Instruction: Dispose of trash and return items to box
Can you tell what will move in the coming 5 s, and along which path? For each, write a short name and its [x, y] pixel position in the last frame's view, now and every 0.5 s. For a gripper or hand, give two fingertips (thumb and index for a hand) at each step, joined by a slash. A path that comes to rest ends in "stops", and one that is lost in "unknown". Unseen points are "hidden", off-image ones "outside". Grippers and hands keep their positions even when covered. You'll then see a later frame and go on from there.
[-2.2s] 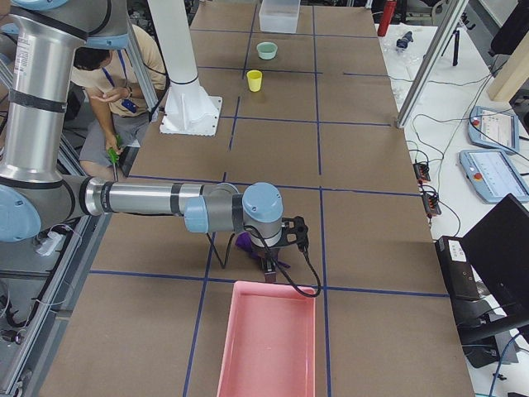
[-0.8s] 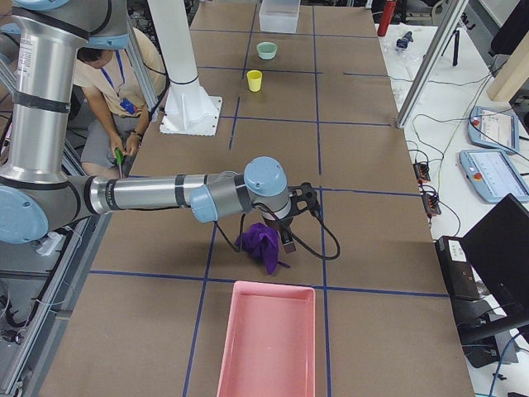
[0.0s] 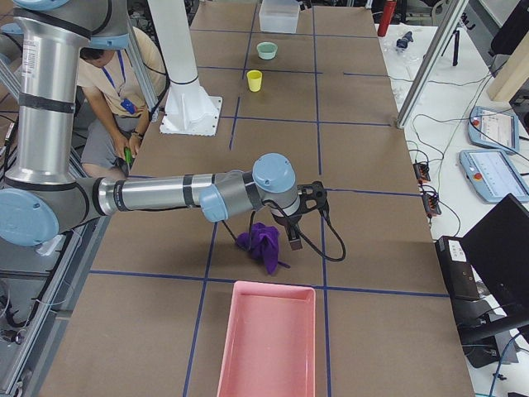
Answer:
yellow cup: [255, 80] [255, 80] [255, 80] [255, 80] [255, 80] [255, 80] [255, 79] [272, 54] [294, 19] [294, 8] [290, 1]
hand on the left: [129, 151]/[126, 159] [130, 150]/[126, 157] [130, 149]/[126, 156] [129, 149]/[125, 156] [128, 148]/[124, 154] [127, 144]/[123, 151] [126, 140]/[122, 147] [125, 141]/[122, 149] [125, 144]/[122, 152] [124, 147]/[121, 155] [122, 151]/[119, 159]
robot's left gripper: [310, 11]/[303, 12] [291, 44]/[288, 47] [268, 66]/[267, 74] [260, 72]/[259, 80] [258, 71]/[258, 79] [255, 74]/[255, 80] [255, 78]/[255, 79] [269, 65]/[269, 65] [296, 23]/[296, 23] outside outside

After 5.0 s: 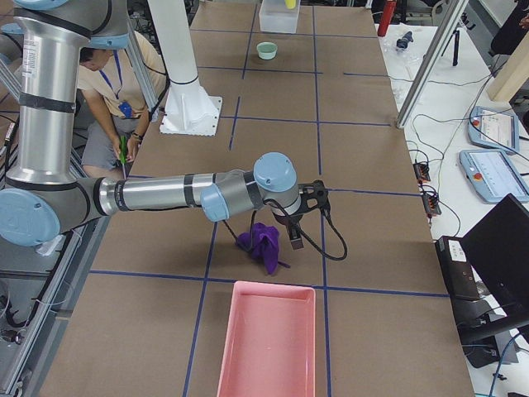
yellow cup: [290, 1] [284, 6] [278, 11] [272, 17] stops
green-handled reacher tool: [124, 164] [123, 162] [122, 160] [122, 159] [121, 156] [121, 154] stops
hand on the left: [122, 151]/[119, 160] [122, 148]/[118, 157] [122, 145]/[118, 154] [122, 142]/[117, 151] [122, 137]/[117, 145] [121, 131]/[116, 139] [121, 126]/[115, 136] [118, 124]/[112, 136] [115, 123]/[109, 135] stops
hand on the right: [127, 152]/[127, 161] [126, 149]/[127, 158] [126, 147]/[127, 156] [125, 144]/[126, 153] [124, 142]/[124, 151] [123, 139]/[121, 148] [122, 133]/[120, 141] [120, 132]/[119, 141] stops
robot's left gripper: outside [281, 8]/[281, 8] [274, 14]/[273, 14] [276, 13]/[270, 15] [285, 6]/[275, 11] outside/[288, 4] outside/[290, 1] stops
robot's right gripper: [292, 216]/[298, 243] [292, 216]/[298, 243] [292, 216]/[298, 244] [292, 216]/[299, 243] [295, 209]/[303, 236] [297, 192]/[303, 218] [286, 179]/[291, 204] [270, 206]/[274, 227] [268, 221]/[272, 236] [263, 236]/[265, 243] [271, 245]/[271, 246]

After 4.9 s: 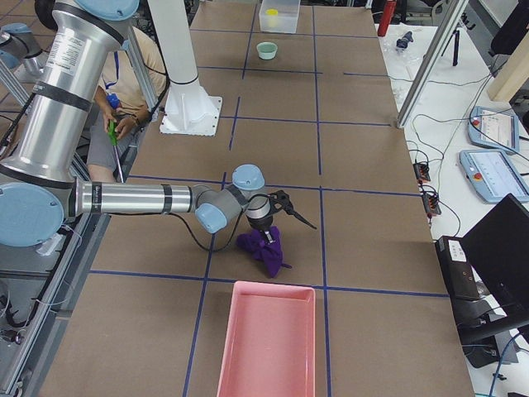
purple cloth: [263, 248] [284, 269] [281, 295] [276, 323] [271, 350] stops
hand on the left: [114, 121]/[107, 131] [117, 122]/[111, 132] [117, 121]/[111, 132] [117, 120]/[110, 131] [117, 119]/[110, 131] [118, 122]/[111, 133] [118, 124]/[112, 135] [119, 127]/[113, 137] stops
robot's left gripper: outside outside outside outside/[293, 0] [295, 4]/[292, 9] [297, 21]/[295, 26] [308, 22]/[302, 26] [300, 26]/[294, 33] [282, 37]/[277, 43] [274, 49]/[271, 53] [272, 49]/[272, 49]
robot's right gripper: [267, 242]/[268, 243] [290, 255]/[291, 256] [300, 291]/[301, 292] [277, 287]/[287, 303] [287, 235]/[293, 263] [286, 232]/[292, 259] [283, 232]/[290, 260] [280, 234]/[287, 261] [277, 237]/[283, 265] stops

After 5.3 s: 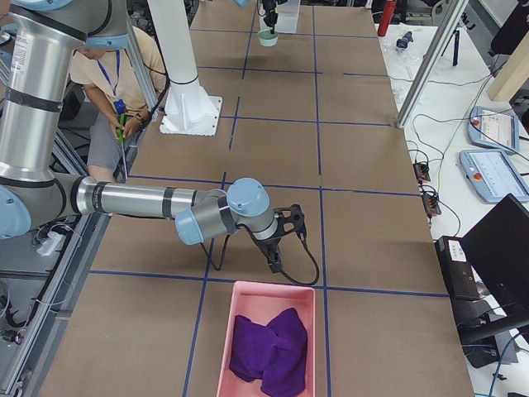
mint green bowl: [268, 38] [280, 22] [293, 6] [293, 5] [291, 8] [289, 13] [287, 17] stops
hand on the left: [122, 127]/[117, 137] [122, 121]/[116, 132] [121, 115]/[114, 126] [120, 115]/[114, 126] [120, 116]/[113, 126] [119, 114]/[114, 126] [119, 113]/[114, 126] [120, 116]/[114, 128] [121, 119]/[114, 131] stops
hand on the right: [125, 131]/[123, 139] [123, 127]/[121, 134] [121, 123]/[119, 130] [120, 123]/[118, 129] [120, 123]/[118, 130] [120, 123]/[119, 130] [120, 123]/[119, 131] [120, 126]/[119, 133] [121, 128]/[119, 136] stops
robot's left gripper: [272, 39]/[272, 39] [282, 14]/[281, 14] [298, 2]/[298, 2] [299, 2]/[299, 2] [297, 6]/[296, 6] [300, 2]/[293, 8] outside/[296, 1] outside/[288, 0] outside stops
robot's right gripper: [274, 239]/[280, 267] [274, 239]/[279, 266] [274, 239]/[279, 266] [274, 239]/[279, 267] [274, 239]/[279, 267] [274, 240]/[279, 267] [278, 236]/[281, 264] [273, 236]/[277, 263] [266, 247]/[272, 273] stops

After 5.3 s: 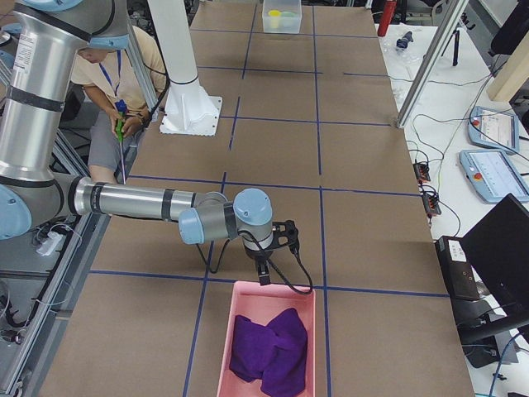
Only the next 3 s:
green-handled reacher tool: [122, 151] [122, 151] [123, 152] [123, 152] [124, 158] [125, 164] [126, 170]
hand on the left: [122, 121]/[117, 135] [122, 121]/[117, 135] [122, 121]/[117, 135] [122, 122]/[117, 137] [123, 130]/[119, 143] [125, 139]/[120, 150] [126, 147]/[122, 157]
hand on the right: [123, 129]/[122, 137] [123, 130]/[122, 138] [122, 129]/[123, 138] [119, 127]/[123, 139] [121, 133]/[125, 145] [123, 140]/[127, 150] [126, 146]/[129, 156]

